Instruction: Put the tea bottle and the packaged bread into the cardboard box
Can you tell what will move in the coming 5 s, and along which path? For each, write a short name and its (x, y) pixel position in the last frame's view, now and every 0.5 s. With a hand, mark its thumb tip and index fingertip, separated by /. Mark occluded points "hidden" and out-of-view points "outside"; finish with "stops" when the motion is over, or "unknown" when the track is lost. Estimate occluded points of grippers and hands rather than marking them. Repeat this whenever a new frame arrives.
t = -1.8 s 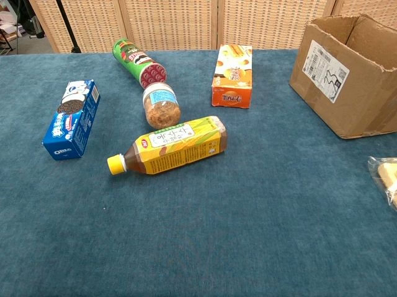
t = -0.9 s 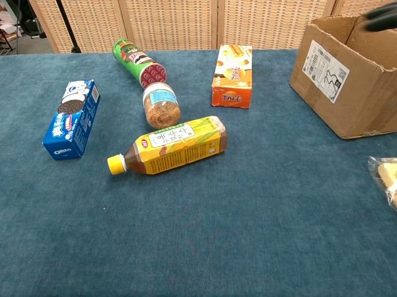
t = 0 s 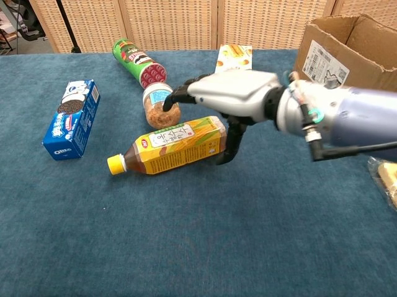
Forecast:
yellow tea bottle: (173, 146) (173, 146) (168, 138) (194, 86) (269, 7) (348, 0) (375, 2) (366, 18) (357, 37) (352, 38) (354, 38)
five-fingered robot hand: (218, 162)/(166, 109) (209, 170)/(167, 128) (200, 154)/(167, 114) (195, 145)/(167, 106) outside outside outside outside outside outside outside

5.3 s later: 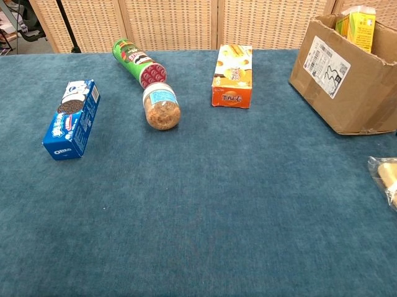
bread in clear wrapper: (391, 182) (391, 182) (391, 182) (396, 177) hidden hidden (359, 7) (368, 18) (376, 29) (380, 43) (385, 64)
five-fingered robot hand: outside (396, 189)/(386, 153) (392, 187)/(372, 166) (394, 174)/(396, 158) outside outside (385, 19)/(360, 0) outside outside outside outside

